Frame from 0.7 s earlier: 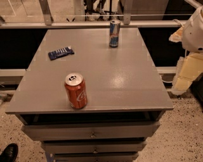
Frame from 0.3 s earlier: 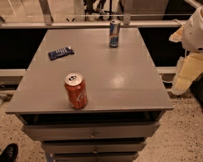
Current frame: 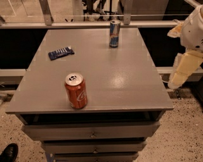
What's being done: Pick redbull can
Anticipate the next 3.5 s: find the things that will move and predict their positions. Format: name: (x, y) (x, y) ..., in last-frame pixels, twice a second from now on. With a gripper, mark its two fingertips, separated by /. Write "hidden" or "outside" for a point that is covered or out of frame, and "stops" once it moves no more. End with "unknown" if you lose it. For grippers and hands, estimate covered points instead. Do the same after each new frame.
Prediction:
robot gripper: (172, 86)/(168, 34) (160, 71)/(165, 26) (145, 59)/(152, 24) (130, 50)/(136, 24) (114, 40)/(120, 25) (112, 38)/(117, 26) (110, 35)/(115, 26) (109, 34)/(113, 27)

